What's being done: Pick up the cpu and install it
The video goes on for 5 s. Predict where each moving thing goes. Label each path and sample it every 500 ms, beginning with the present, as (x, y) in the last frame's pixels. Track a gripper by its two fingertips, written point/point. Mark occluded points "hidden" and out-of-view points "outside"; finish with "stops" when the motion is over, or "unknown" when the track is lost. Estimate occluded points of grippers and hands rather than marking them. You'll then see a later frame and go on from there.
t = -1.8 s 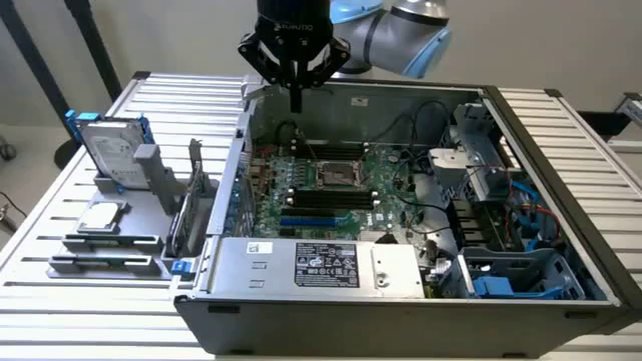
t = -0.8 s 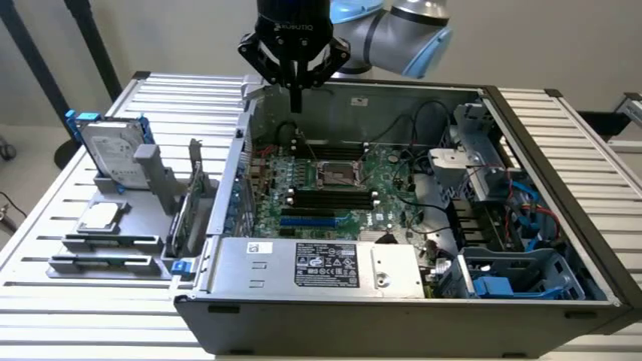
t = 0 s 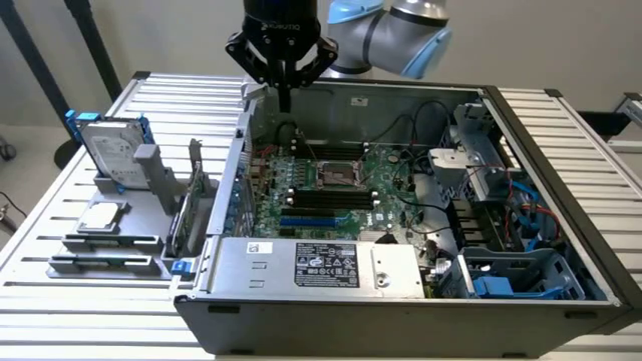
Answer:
gripper: (285, 113)/(285, 113) (268, 113)/(267, 113) (250, 113)/(250, 113) (233, 113)/(232, 113) (215, 113)/(215, 113) (198, 115)/(198, 115) (181, 117)/(181, 117) (165, 119)/(164, 119) (149, 121)/(148, 121) (133, 124)/(132, 124) (117, 126)/(117, 126)

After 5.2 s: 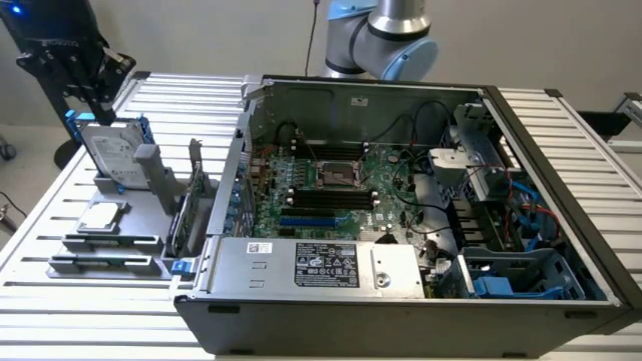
gripper: (112, 127)/(111, 127) (97, 130)/(96, 130) (83, 132)/(82, 132) (74, 134)/(73, 134) (73, 134)/(72, 134) (73, 134)/(72, 134) (73, 134)/(72, 134) (78, 135)/(66, 134) (86, 134)/(57, 132) (91, 138)/(56, 136) (92, 145)/(57, 143)

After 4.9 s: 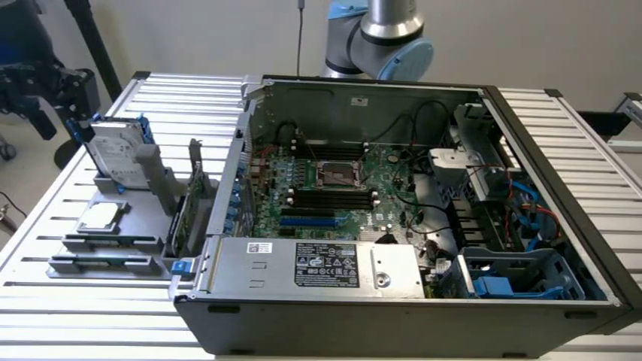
gripper: (92, 143)/(57, 141) (93, 149)/(59, 147) (95, 155)/(61, 153) (96, 160)/(62, 158) (98, 165)/(64, 164) (99, 170)/(65, 169) (100, 174)/(67, 174) (101, 179)/(68, 179) (103, 185)/(70, 185) (104, 191)/(71, 191) (105, 197)/(73, 197)

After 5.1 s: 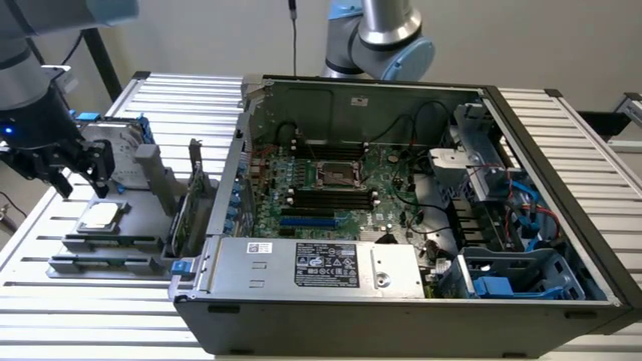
gripper: (106, 198)/(74, 198) (110, 202)/(78, 202) (114, 206)/(82, 206) (115, 209)/(84, 209) (116, 211)/(85, 211) (118, 213)/(88, 213) (119, 215)/(88, 215) stops

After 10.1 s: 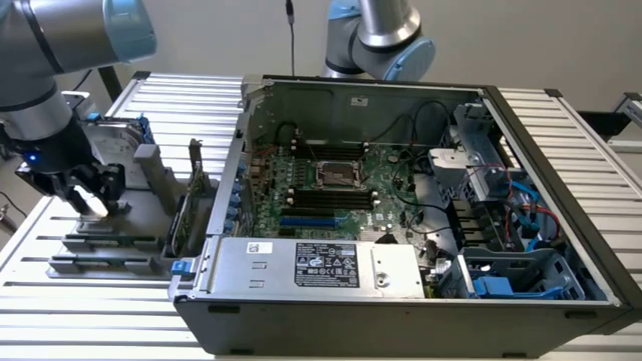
silver square CPU: (96, 209) (91, 201) (84, 191) (81, 182) (80, 171) (81, 160) (83, 148) (84, 136) (97, 124) (111, 118) (121, 115)
gripper: (114, 214)/(87, 212) (110, 206)/(82, 205) (106, 197)/(76, 196) (103, 188)/(72, 186) (102, 178)/(70, 176) (103, 167)/(71, 165) (106, 155)/(72, 153) (110, 143)/(75, 141) (121, 131)/(84, 129) (135, 125)/(98, 123) (152, 124)/(116, 122)

